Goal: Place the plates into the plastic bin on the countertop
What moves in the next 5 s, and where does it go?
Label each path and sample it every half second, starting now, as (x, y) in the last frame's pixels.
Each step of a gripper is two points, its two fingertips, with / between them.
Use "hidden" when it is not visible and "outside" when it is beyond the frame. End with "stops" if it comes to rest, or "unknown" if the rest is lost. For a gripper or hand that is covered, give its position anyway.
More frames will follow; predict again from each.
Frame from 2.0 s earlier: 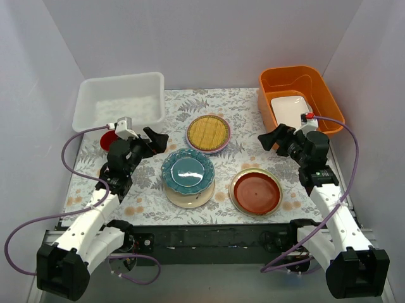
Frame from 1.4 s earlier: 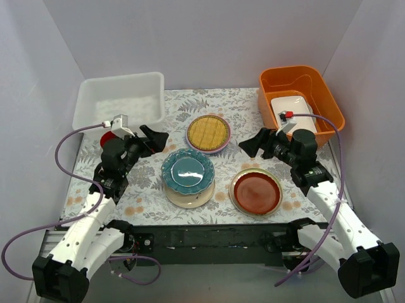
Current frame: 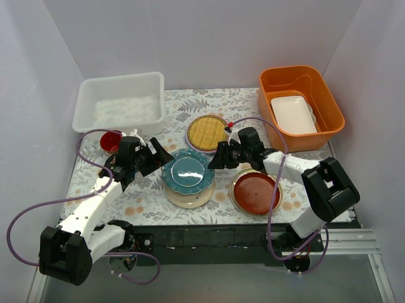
teal scalloped plate: (188, 171) (187, 171) (185, 172) (184, 172) (182, 173) (181, 173) (180, 173) (179, 172) (181, 170) (180, 169) (180, 164)
robot's left gripper: (159, 166)/(173, 157) (158, 170)/(172, 161) (157, 173)/(171, 164) (158, 181)/(171, 172) (160, 182)/(172, 173) (162, 182)/(171, 175) (161, 183)/(168, 178) (162, 179)/(167, 176) (165, 176)/(167, 175) (165, 176)/(166, 175) (165, 171)/(166, 169)
robot's right gripper: (208, 167)/(215, 166) (207, 165)/(212, 165) (205, 165)/(209, 165) (203, 165)/(207, 164) (200, 168)/(203, 167) (198, 169)/(201, 169) (197, 169)/(200, 169) (197, 169)/(199, 169) (198, 168)/(200, 167) (194, 168)/(200, 167) (192, 163)/(201, 161)

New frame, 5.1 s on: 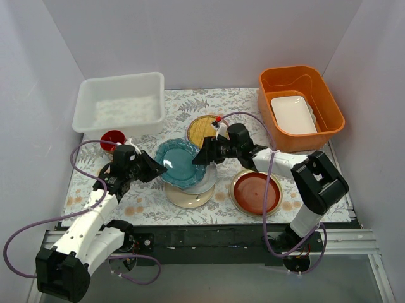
teal scalloped plate: (180, 163) (180, 160) (179, 149) (176, 133) (173, 109) (165, 96) (149, 92) (128, 89) (127, 94) (130, 101) (132, 105)
robot's left gripper: (165, 170)/(166, 168) (165, 170)/(167, 168) (165, 158)/(166, 157) (161, 140)/(163, 139) (158, 116)/(159, 114) (151, 106)/(152, 104) (140, 101)/(141, 99) (118, 100)/(119, 98) (117, 102)/(118, 100) (121, 111)/(122, 109) (123, 112)/(123, 110)
robot's right gripper: (192, 162)/(201, 160) (191, 163)/(202, 161) (202, 158)/(214, 157) (205, 155)/(217, 155) (208, 155)/(220, 155) (209, 155)/(221, 156) (210, 156)/(222, 156) (209, 155)/(221, 156) (209, 156)/(221, 157) stops

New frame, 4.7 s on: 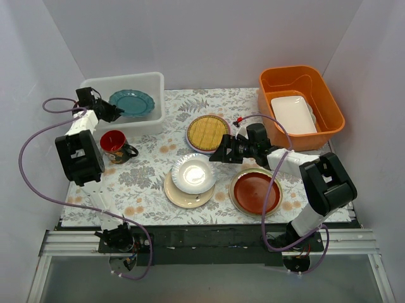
robot's left gripper: (122, 112)/(123, 110) (123, 113)/(124, 111) (123, 115)/(124, 112) (120, 114)/(125, 104) (117, 119)/(125, 105) (113, 122)/(124, 107) (111, 117)/(124, 102) (115, 107)/(130, 93) (119, 98)/(135, 85) (130, 94)/(147, 82) (140, 113)/(157, 101)

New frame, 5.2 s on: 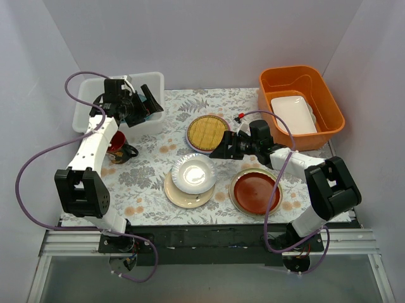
robot's left gripper: (145, 120)/(163, 109) (158, 145)/(175, 135) (162, 162)/(178, 152) (164, 168)/(180, 157) (168, 177)/(184, 167) (171, 179)/(186, 169) (174, 182)/(189, 173) (179, 182)/(189, 175) (184, 177)/(186, 176) stops
robot's right gripper: (210, 155)/(221, 156) (210, 155)/(221, 156) (210, 156)/(221, 156) (210, 156)/(221, 156) (211, 160)/(219, 161) (211, 162)/(218, 163) (212, 165)/(212, 165) stops

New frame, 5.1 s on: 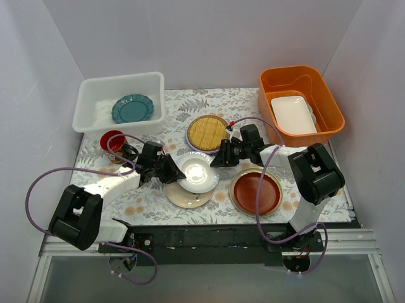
white fluted plate: (197, 172) (195, 173) (194, 171) (195, 163) (198, 155) (203, 140) (197, 122) (184, 106) (166, 101) (147, 97) (133, 96)
robot's left gripper: (183, 178)/(185, 177) (182, 178)/(184, 177) (181, 177)/(183, 176) (182, 168)/(184, 167) (185, 160)/(187, 158) (190, 145)/(193, 143) (186, 127)/(189, 126) (171, 114)/(173, 112) (156, 110)/(158, 108) (136, 107)/(137, 105) (124, 107)/(125, 105)
robot's right gripper: (210, 165)/(215, 165) (209, 158)/(220, 158) (211, 159)/(222, 159) (212, 157)/(223, 157) (213, 156)/(224, 155) stops

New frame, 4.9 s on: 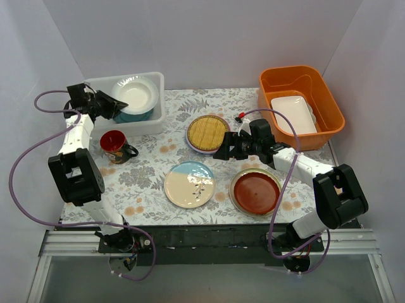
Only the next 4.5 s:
white fluted plate: (135, 95) (128, 100) (126, 98) (127, 105) (126, 105) (126, 105) stops
robot's left gripper: (126, 107)/(127, 104) (120, 112)/(121, 110) (117, 110)/(118, 107) (119, 116)/(120, 114) (119, 118)/(120, 115) (118, 114)/(119, 112) (121, 116)/(122, 114) (118, 118)/(123, 106) (114, 116)/(125, 100) (115, 104)/(132, 90)

